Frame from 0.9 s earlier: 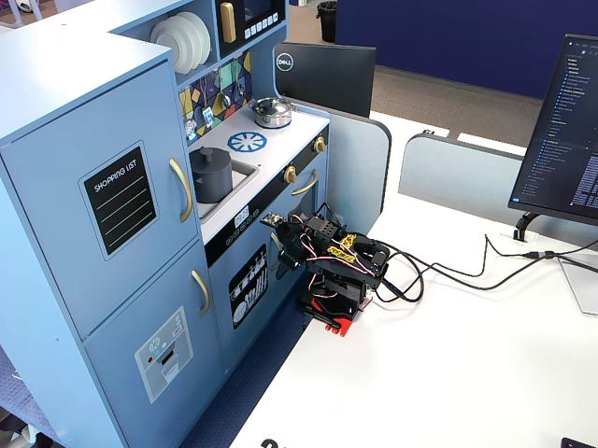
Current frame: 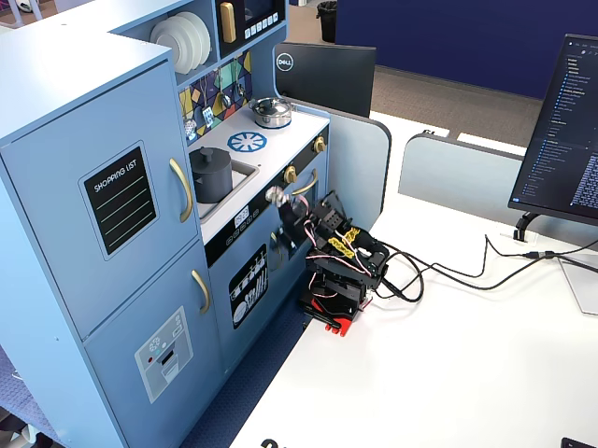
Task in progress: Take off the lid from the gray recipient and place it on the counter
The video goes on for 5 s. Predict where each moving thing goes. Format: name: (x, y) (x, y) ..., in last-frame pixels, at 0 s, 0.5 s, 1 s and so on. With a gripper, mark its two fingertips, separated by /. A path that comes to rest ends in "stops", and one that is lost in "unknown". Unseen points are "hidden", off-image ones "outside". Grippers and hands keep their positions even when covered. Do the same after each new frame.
gray pot lid: (209, 159) (209, 159) (209, 159) (209, 159) (209, 159) (214, 156) (239, 143) (264, 130) (262, 145) (261, 152) (261, 152)
black robot gripper: (271, 271)/(273, 267) (242, 183)/(250, 178) (224, 161)/(235, 154) (211, 162)/(226, 152) (199, 162)/(212, 151) (204, 155)/(212, 150) (231, 140)/(239, 136) (259, 125)/(265, 123) (255, 141)/(263, 139) (254, 147)/(264, 145) (253, 143)/(269, 140)

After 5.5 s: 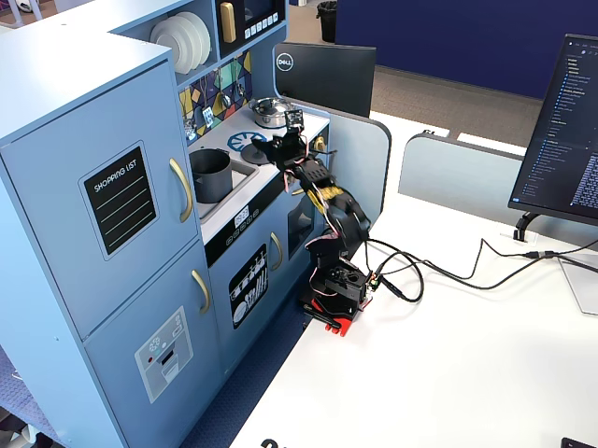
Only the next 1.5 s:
black robot gripper: (251, 140)/(273, 135) (271, 216)/(279, 209) (271, 272)/(274, 268) (280, 279)/(282, 276)

